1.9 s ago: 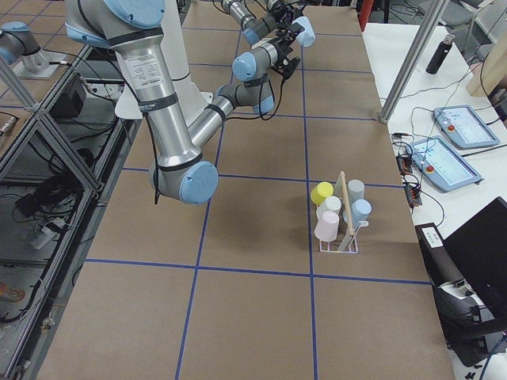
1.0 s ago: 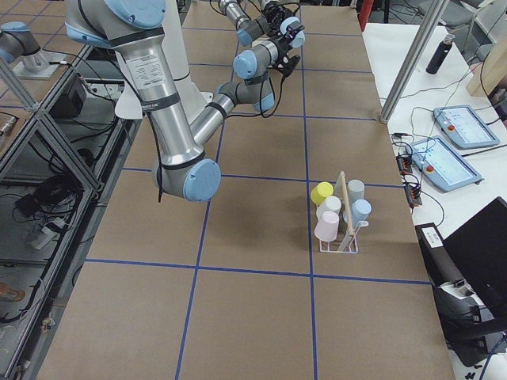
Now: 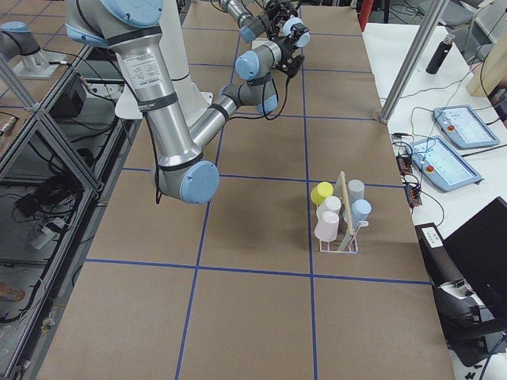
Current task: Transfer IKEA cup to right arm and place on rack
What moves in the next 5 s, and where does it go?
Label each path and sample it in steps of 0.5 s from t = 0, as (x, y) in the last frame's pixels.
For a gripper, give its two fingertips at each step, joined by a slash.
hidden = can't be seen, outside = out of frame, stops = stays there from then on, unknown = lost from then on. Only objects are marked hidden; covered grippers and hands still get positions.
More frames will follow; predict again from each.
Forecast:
light blue cup: (296, 32) (312, 59) (332, 95) (364, 150) (382, 191) (379, 211) (374, 220) (367, 226) (362, 229) stops
robot's left gripper: (279, 42)/(292, 26) (294, 39)/(302, 24) (309, 32)/(313, 26) (318, 15)/(319, 19) (311, 3)/(308, 11) outside/(299, 6) outside/(294, 4) outside/(293, 4) stops
robot's right gripper: (307, 29)/(299, 44) (323, 59)/(320, 77) (354, 101)/(354, 119) (383, 150)/(384, 167) (392, 183)/(394, 200) (388, 200)/(389, 216) (382, 208)/(382, 225) (380, 212)/(380, 229) (376, 208)/(377, 230) (374, 205)/(375, 232) (343, 234)/(346, 265)

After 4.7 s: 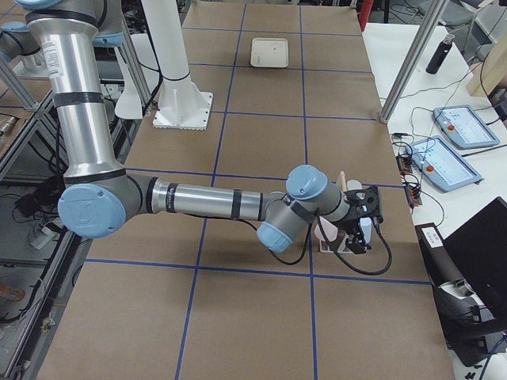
robot's left gripper: outside/(290, 3) outside/(289, 2) outside/(288, 3) outside/(285, 4) outside/(285, 5) outside/(282, 4) outside/(280, 3) outside/(281, 2) stops
robot's right gripper: (368, 216)/(370, 245) (327, 240)/(330, 270) (304, 238)/(308, 266) (288, 238)/(291, 265) (285, 233)/(289, 260) (285, 232)/(288, 259) (286, 235)/(290, 261) (286, 231)/(290, 257) (289, 229)/(294, 254) (289, 225)/(294, 251) (288, 222)/(292, 248)

